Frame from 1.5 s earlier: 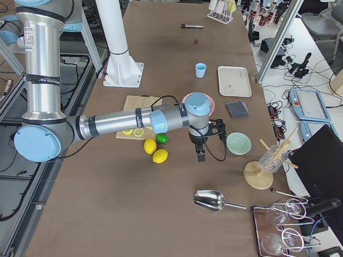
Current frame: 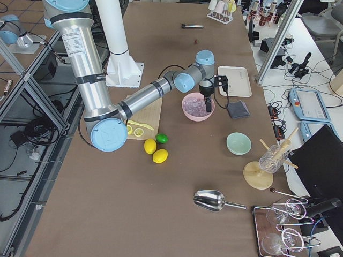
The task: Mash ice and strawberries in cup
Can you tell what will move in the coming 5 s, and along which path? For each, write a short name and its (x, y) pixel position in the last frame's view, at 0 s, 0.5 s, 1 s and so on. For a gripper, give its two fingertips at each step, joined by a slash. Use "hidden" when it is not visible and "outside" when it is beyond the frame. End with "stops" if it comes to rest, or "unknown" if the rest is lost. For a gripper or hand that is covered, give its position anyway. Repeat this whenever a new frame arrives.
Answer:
first clear ice cube: (196, 108) (196, 108) (196, 108) (196, 108) (196, 108) (196, 108) (196, 108) (196, 108) (195, 107) (195, 106) (198, 101)
robot's right gripper: (207, 99)/(208, 110) (201, 97)/(202, 107) (199, 96)/(201, 105) (197, 97)/(199, 106) (196, 99)/(198, 107) (196, 101)/(197, 109) (196, 101)/(197, 109) (195, 102)/(196, 109) stops

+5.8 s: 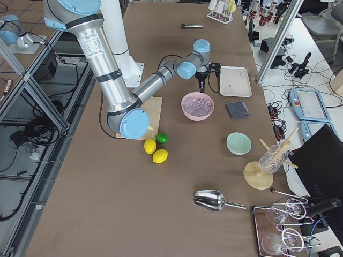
first clear ice cube: (202, 92) (202, 74) (203, 58) (204, 62) (203, 65) (200, 67) hidden hidden hidden hidden hidden
robot's right gripper: (201, 89)/(201, 93) (203, 66)/(203, 70) (203, 54)/(203, 58) (205, 56)/(205, 59) (202, 62)/(202, 65) (200, 64)/(200, 67) (200, 61)/(201, 67) (206, 59)/(207, 67) (201, 71)/(200, 79) (199, 87)/(199, 95) (195, 96)/(194, 103)

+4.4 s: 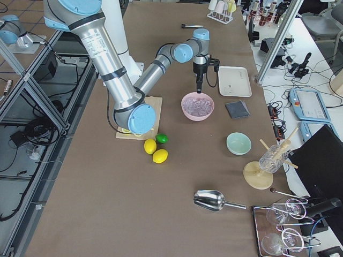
robot's right gripper: (200, 85)/(199, 93) (196, 95)/(195, 102) (194, 98)/(193, 105) (196, 100)/(195, 107) (195, 102)/(194, 108) (194, 102)/(193, 109) stops

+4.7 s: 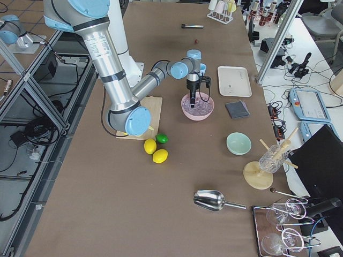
second clear ice cube: (190, 107) (190, 107) (189, 107) (189, 106) (189, 105) (189, 103) (197, 87) (204, 70) (204, 66) (202, 67) (201, 69)
robot's right gripper: (192, 104)/(192, 107) (191, 104)/(191, 108) (189, 103)/(190, 107) (188, 103)/(188, 106) (188, 103)/(189, 106) (191, 97)/(191, 100) (199, 79)/(199, 82) (205, 66)/(205, 69) (204, 63)/(204, 65) (203, 64)/(202, 67) (201, 66)/(201, 68)

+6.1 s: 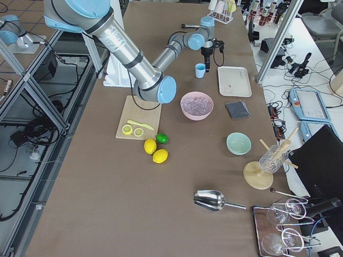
robot's right gripper: (205, 70)/(206, 78) (199, 83)/(201, 91) (198, 94)/(202, 101) (198, 100)/(204, 106) (198, 104)/(204, 110) (200, 107)/(206, 112) stops

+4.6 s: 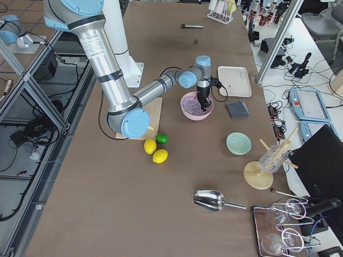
third clear ice cube: (202, 111) (202, 111) (202, 111) (202, 111) (202, 111) (202, 111) (202, 111) (202, 112) (203, 109) (203, 97) (203, 84)
robot's right gripper: (203, 109)/(204, 111) (202, 108)/(205, 111) (202, 108)/(206, 112) (202, 109)/(205, 112) (202, 110)/(204, 112) (202, 110)/(205, 112) (200, 109)/(205, 115) (200, 110)/(205, 114) (201, 110)/(203, 112) (201, 104)/(203, 106) (202, 83)/(204, 84)

